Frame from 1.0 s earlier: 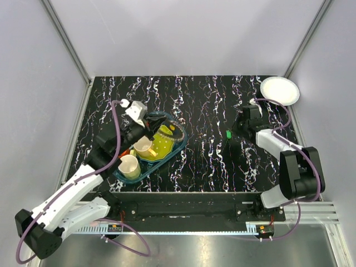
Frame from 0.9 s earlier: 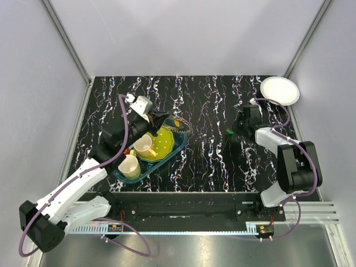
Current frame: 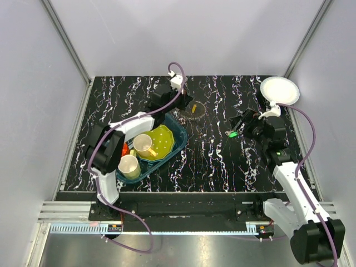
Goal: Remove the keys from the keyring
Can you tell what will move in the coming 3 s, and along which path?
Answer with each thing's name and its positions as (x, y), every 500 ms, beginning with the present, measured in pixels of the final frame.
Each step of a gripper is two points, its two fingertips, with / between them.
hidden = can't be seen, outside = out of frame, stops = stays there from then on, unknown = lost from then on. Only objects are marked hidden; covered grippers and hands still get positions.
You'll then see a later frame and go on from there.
robot's left gripper: (192, 98)/(192, 98) (196, 96)/(196, 96) (189, 102)/(189, 102) (188, 96)/(189, 96) (190, 95)/(196, 97) (185, 86)/(197, 92) (174, 111)/(185, 121)
robot's right gripper: (230, 120)/(244, 125) (227, 125)/(241, 131) (225, 126)/(238, 132) (224, 122)/(237, 128) (225, 117)/(238, 123) (229, 114)/(244, 121) (234, 119)/(249, 123)

